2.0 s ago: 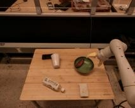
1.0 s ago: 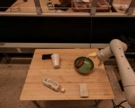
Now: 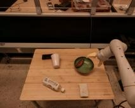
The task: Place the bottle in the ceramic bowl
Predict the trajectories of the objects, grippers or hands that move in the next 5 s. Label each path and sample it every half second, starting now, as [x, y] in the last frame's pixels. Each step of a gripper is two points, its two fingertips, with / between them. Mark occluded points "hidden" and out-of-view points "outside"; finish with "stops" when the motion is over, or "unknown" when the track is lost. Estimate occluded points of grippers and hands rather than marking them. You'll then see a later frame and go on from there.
robot's right gripper: [96, 65]/[86, 58] [97, 66]/[88, 59] [102, 73]/[92, 70] [102, 77]/[92, 77] [93, 76]/[84, 84] [79, 83]/[71, 100] [78, 83]/[70, 101] [76, 82]/[68, 99] [68, 77]/[60, 92] [66, 77]/[58, 91] [66, 77]/[58, 91]

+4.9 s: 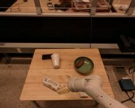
white labeled plastic bottle: [53, 85] [53, 85] [53, 85] [53, 85] [51, 86] [56, 80] [67, 70] [76, 63] [82, 63] [86, 63] [85, 63]
robot's right gripper: [66, 77]/[58, 91] [63, 76]/[54, 89] [60, 77]/[52, 90] [60, 78]/[53, 92] [56, 83]/[51, 91] [58, 80]/[57, 81] [67, 73]/[67, 73] [77, 64]/[76, 65] [86, 63]/[85, 64] [88, 64]/[84, 66] [88, 64]/[84, 66]

